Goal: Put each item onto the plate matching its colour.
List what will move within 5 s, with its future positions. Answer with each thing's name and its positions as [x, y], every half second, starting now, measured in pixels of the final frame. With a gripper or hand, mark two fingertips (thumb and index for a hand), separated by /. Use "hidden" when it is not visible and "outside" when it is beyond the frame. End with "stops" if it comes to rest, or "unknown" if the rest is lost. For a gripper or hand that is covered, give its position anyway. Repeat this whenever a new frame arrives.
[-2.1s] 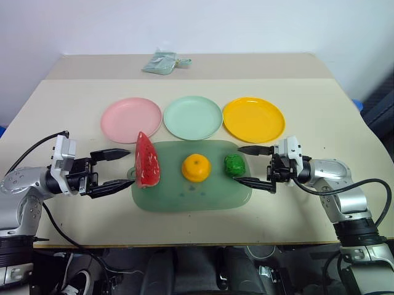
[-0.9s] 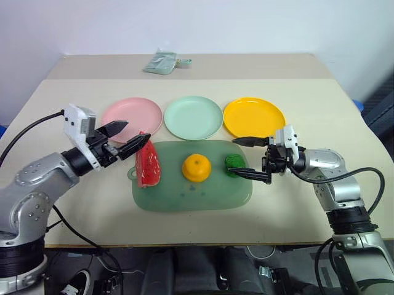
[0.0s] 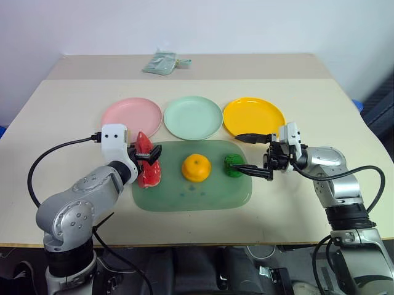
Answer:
red watermelon slice: [147, 162] [151, 159] [154, 161] [156, 160] [159, 159] [158, 146] [152, 128] [173, 141] stops
left gripper: [161, 145]/[135, 144] [167, 147]/[142, 144] [169, 155]/[148, 144] [170, 157]/[150, 147] [170, 158]/[151, 150] [161, 142]/[149, 138] [152, 121]/[141, 117] [136, 96]/[125, 95] [157, 101]/[147, 100] [171, 109]/[147, 106] [179, 109]/[156, 109]
right gripper: [230, 165]/[234, 137] [230, 167]/[234, 138] [229, 165]/[233, 137] [228, 166]/[233, 138] [228, 166]/[233, 138] [227, 163]/[232, 135] [223, 157]/[230, 129] [220, 141]/[230, 114] [220, 138]/[230, 111] [220, 141]/[230, 114] [221, 143]/[231, 116]

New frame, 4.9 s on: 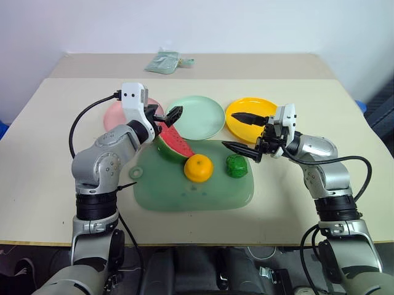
red watermelon slice: [173, 141] [175, 141] [175, 141] [177, 141] [179, 141] [180, 141] [177, 141] [174, 141] [170, 148] stops
left gripper: [182, 106]/[158, 106] [167, 119]/[146, 123] [163, 131]/[147, 138] [168, 134]/[155, 144] [169, 131]/[158, 141] [165, 123]/[154, 135] [167, 128]/[155, 140] [169, 132]/[156, 144] [164, 136]/[153, 147] [161, 124]/[151, 135] [156, 133]/[148, 141]

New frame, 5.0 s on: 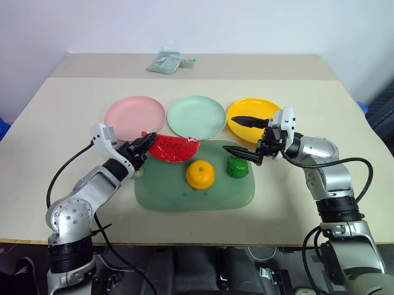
red watermelon slice: [172, 147] [172, 147] [173, 148] [174, 148] [170, 155] [147, 169] [147, 163] stops
left gripper: [156, 133]/[148, 141] [156, 129]/[147, 135] [156, 126]/[143, 130] [156, 122]/[139, 125] [150, 116]/[130, 119] [137, 126]/[119, 124] [140, 132]/[121, 128] [145, 135]/[127, 131] [149, 139]/[130, 135] [152, 142]/[132, 139] [160, 151]/[139, 146]
human hand: outside outside outside outside [173, 151]/[160, 154] [150, 166]/[134, 170] [158, 150]/[139, 152] [164, 146]/[147, 148] [168, 143]/[152, 145] [171, 141]/[156, 142] [218, 108]/[204, 108]

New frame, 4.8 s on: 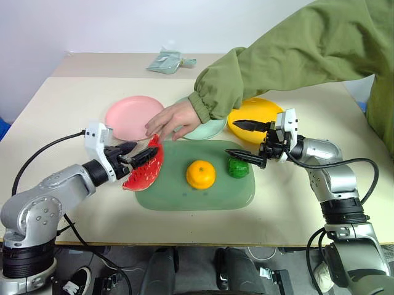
red watermelon slice: [145, 166] [149, 163] [152, 163] [141, 124] [135, 108] [133, 105] stops
left gripper: [158, 147]/[137, 143] [163, 156]/[140, 151] [160, 159]/[143, 155] [147, 121]/[132, 119] [140, 106]/[125, 105] [142, 98]/[122, 97] [154, 84]/[129, 80] [175, 109]/[158, 96] [186, 143]/[175, 123] [168, 163]/[159, 137] [159, 177]/[151, 147]
right gripper: [225, 150]/[232, 123] [226, 151]/[233, 124] [226, 152]/[234, 124] [225, 149]/[232, 121] [221, 147]/[229, 118] [224, 147]/[232, 119] [227, 146]/[235, 118] [232, 147]/[240, 117] [237, 152]/[244, 122] [214, 166]/[218, 136] [194, 179]/[197, 150]
human hand: [173, 140]/[158, 142] [285, 61]/[274, 56] outside outside outside outside outside outside outside outside outside

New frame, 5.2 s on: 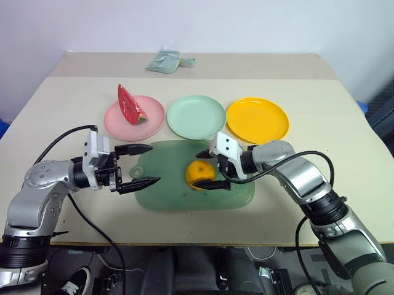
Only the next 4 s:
round orange fruit: [200, 175] [198, 170] [247, 109] [249, 117] stops
small green cabbage: [238, 166] [238, 166] [238, 166] [234, 165] [234, 165] [234, 165] [221, 147] [207, 128] [209, 122]
left gripper: [161, 178]/[153, 147] [164, 178]/[156, 147] [171, 151]/[156, 129] [170, 157]/[157, 133] [163, 175]/[156, 146] [165, 179]/[159, 150] [164, 168]/[153, 143] [163, 156]/[148, 135] [163, 152]/[146, 132]
right gripper: [191, 184]/[195, 156] [191, 179]/[196, 155] [235, 111]/[248, 101] [234, 122]/[248, 109] [228, 154]/[233, 129] [228, 174]/[231, 149] [209, 152]/[218, 131] [191, 130]/[204, 112] [185, 114]/[202, 97]

